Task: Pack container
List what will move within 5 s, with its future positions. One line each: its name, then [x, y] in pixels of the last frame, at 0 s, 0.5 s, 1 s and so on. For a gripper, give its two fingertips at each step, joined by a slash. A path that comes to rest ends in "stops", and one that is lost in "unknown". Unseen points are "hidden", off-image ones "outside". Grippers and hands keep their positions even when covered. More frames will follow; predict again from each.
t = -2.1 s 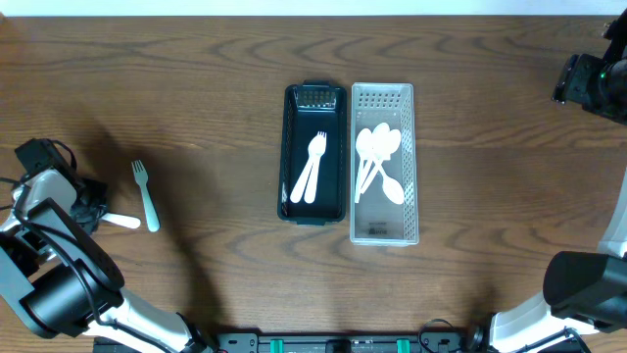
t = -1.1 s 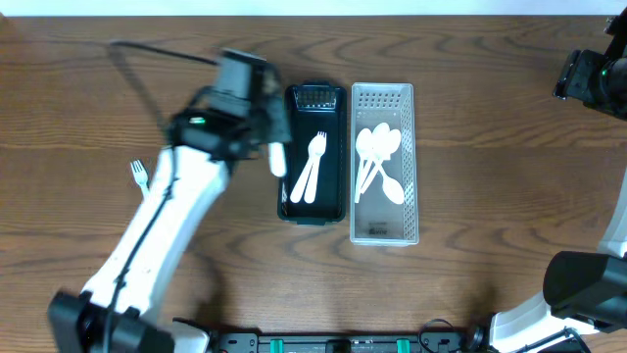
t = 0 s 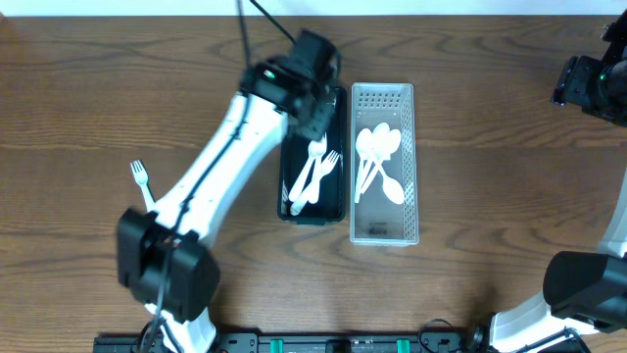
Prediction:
mint green plastic fork: [146, 195] [146, 195] [146, 195] [146, 195] [149, 195] [152, 194] [161, 171] [238, 121] [303, 131] [314, 146] [314, 149]
robot's left gripper: [291, 109]/[319, 122] [111, 117]/[157, 109] [118, 170]/[158, 156] [124, 193]/[166, 175] [131, 197]/[171, 180] [150, 196]/[158, 193] [156, 197]/[159, 196] [232, 98]/[236, 98] [315, 123]/[319, 124] [315, 149]/[319, 150] [292, 109]/[333, 121]
robot's right gripper: [559, 92]/[599, 107] [558, 92]/[599, 107] [559, 91]/[600, 106] [559, 91]/[600, 106] [558, 92]/[599, 107] [558, 92]/[599, 107] [557, 92]/[598, 107] [558, 92]/[599, 106] [557, 92]/[599, 107] [557, 94]/[598, 108] [560, 81]/[602, 93]

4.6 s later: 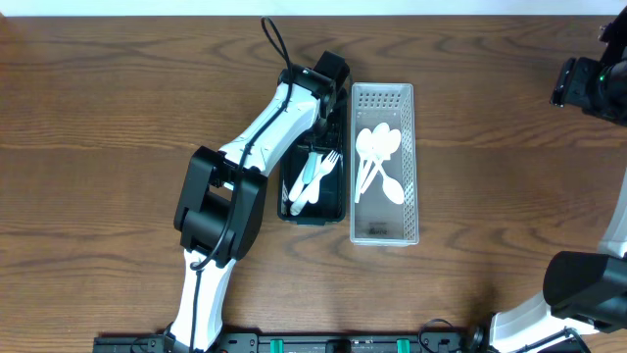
robot's left gripper: [312, 147]/[323, 149] [280, 87]/[328, 99] outside [132, 36]/[193, 36] [142, 123]/[201, 122] [130, 168]/[192, 164] [126, 180]/[187, 172] stops
robot's right gripper: [557, 93]/[599, 107] [556, 71]/[601, 81] outside [513, 8]/[571, 9] [533, 75]/[598, 86] [502, 159]/[563, 169] [481, 212]/[536, 218] [475, 245]/[528, 248] [481, 210]/[542, 213] [458, 197]/[513, 195] [457, 197]/[512, 195]

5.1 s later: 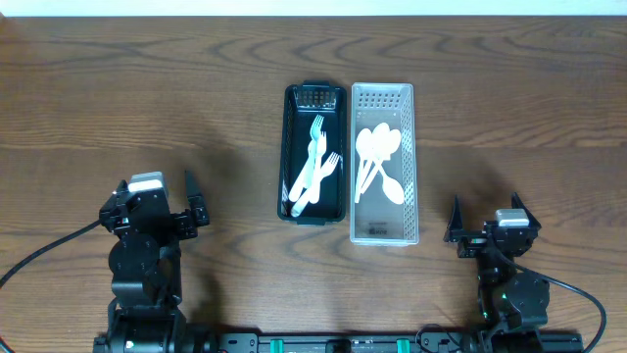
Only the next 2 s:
robot's left gripper: [126, 180]/[186, 172] [135, 212]/[193, 206] [147, 201]/[203, 195] [162, 200]/[216, 199] [163, 199]/[217, 199]

